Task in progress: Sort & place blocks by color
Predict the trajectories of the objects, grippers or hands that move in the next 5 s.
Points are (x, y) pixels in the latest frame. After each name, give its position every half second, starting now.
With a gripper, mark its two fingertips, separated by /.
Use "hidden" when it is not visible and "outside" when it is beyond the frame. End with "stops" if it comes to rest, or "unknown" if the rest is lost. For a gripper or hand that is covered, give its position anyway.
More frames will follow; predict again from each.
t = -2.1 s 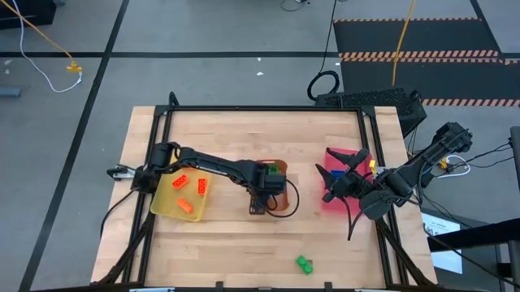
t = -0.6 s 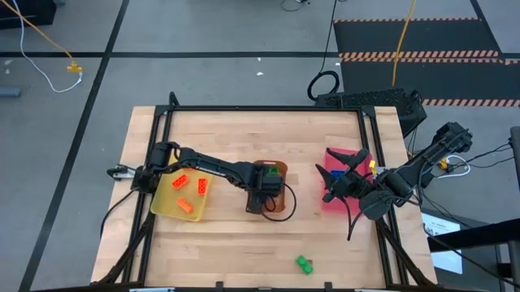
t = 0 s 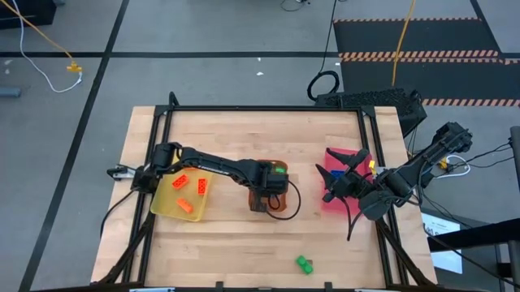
robot's left gripper: (266, 189)/(266, 189) (265, 190)/(263, 195) (266, 184)/(261, 199) (267, 180)/(263, 194) (267, 175)/(263, 189) (265, 178)/(263, 192) (267, 178)/(264, 192) (266, 181)/(263, 194) (260, 182)/(258, 195) (266, 177)/(258, 188) (267, 178)/(257, 188)

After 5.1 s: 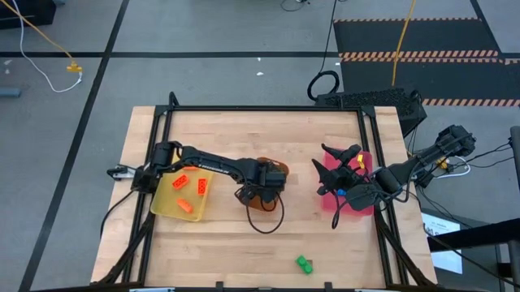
long blue block: hidden hidden hidden hidden (305, 179) (322, 179) (327, 181) (328, 183) (329, 184) (331, 185) hidden
robot's left gripper: (266, 179)/(256, 189) (263, 180)/(253, 190) (258, 182)/(253, 187) (260, 175)/(255, 181) (293, 173)/(290, 181) (326, 174)/(324, 183) (333, 178)/(333, 186) (334, 180)/(333, 189) (333, 174)/(333, 192) (323, 173)/(322, 188) (271, 170)/(271, 178)
robot's right gripper: (313, 158)/(322, 146) (313, 158)/(322, 146) (313, 158)/(321, 146) (313, 158)/(321, 146) (326, 156)/(337, 145) (334, 163)/(346, 150) (334, 163)/(346, 150) (334, 163)/(346, 150) (334, 163)/(346, 150) (333, 165)/(344, 152) (322, 174)/(331, 159)

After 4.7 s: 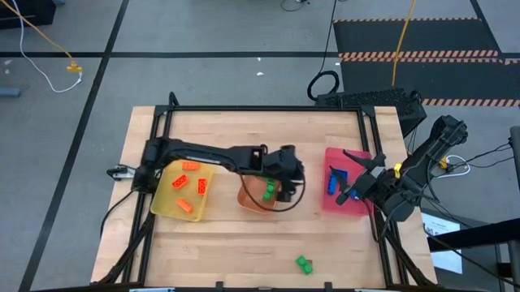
robot's left gripper: (306, 171)/(305, 183) (259, 175)/(258, 181) (248, 168)/(248, 173) (249, 176)/(249, 182) (245, 200)/(245, 206) (244, 204)/(244, 210) (244, 204)/(244, 210) (242, 206)/(242, 212) (242, 206)/(242, 212) (242, 205)/(242, 211) (243, 202)/(244, 208)
robot's right gripper: (332, 165)/(344, 152) (307, 187)/(312, 172) (296, 213)/(298, 198) (301, 240)/(304, 226) (302, 256)/(305, 242) (303, 262)/(306, 247) (305, 273)/(308, 256) (303, 268)/(307, 252) (307, 255)/(307, 248) (284, 220)/(284, 213) (261, 196)/(261, 189)

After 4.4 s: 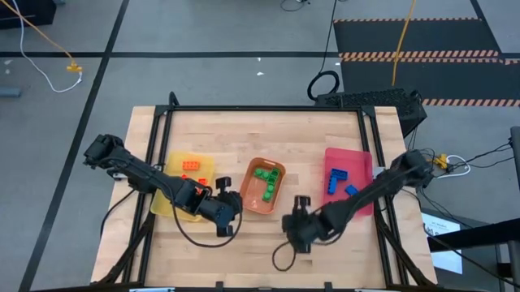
robot's left gripper: (242, 205)/(242, 211) (243, 202)/(244, 208) (236, 188)/(237, 194) (231, 173)/(233, 178) (234, 173)/(236, 178) (239, 179)/(240, 183) (243, 183)/(245, 188) (242, 183)/(244, 188) (236, 180)/(237, 185) (242, 173)/(243, 178) (235, 174)/(236, 179)
robot's right gripper: (290, 230)/(290, 224) (262, 197)/(262, 191) (256, 200)/(259, 178) (275, 196)/(282, 177) (285, 192)/(293, 175) (278, 185)/(285, 168) (277, 180)/(284, 163) (277, 184)/(284, 167) (280, 184)/(287, 167) (279, 186)/(287, 169) (286, 185)/(294, 168)

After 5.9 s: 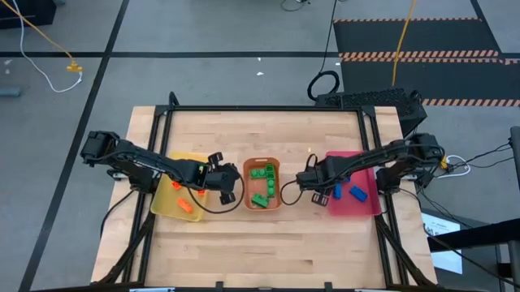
robot's left gripper: (235, 174)/(236, 179) (227, 174)/(228, 178) (209, 165)/(212, 169) (211, 160)/(213, 165) (221, 161)/(223, 166) (222, 165)/(224, 170) (231, 166)/(233, 171) (244, 168)/(246, 174) (233, 166)/(233, 167) (206, 164)/(206, 164) (202, 168)/(202, 168)
robot's right gripper: (324, 186)/(326, 180) (315, 190)/(318, 179) (312, 191)/(317, 179) (313, 194)/(316, 182) (311, 191)/(314, 179) (324, 203)/(328, 191) (308, 196)/(311, 184) (295, 190)/(297, 177) (300, 173)/(300, 172) (318, 171)/(318, 171) (325, 176)/(325, 176)

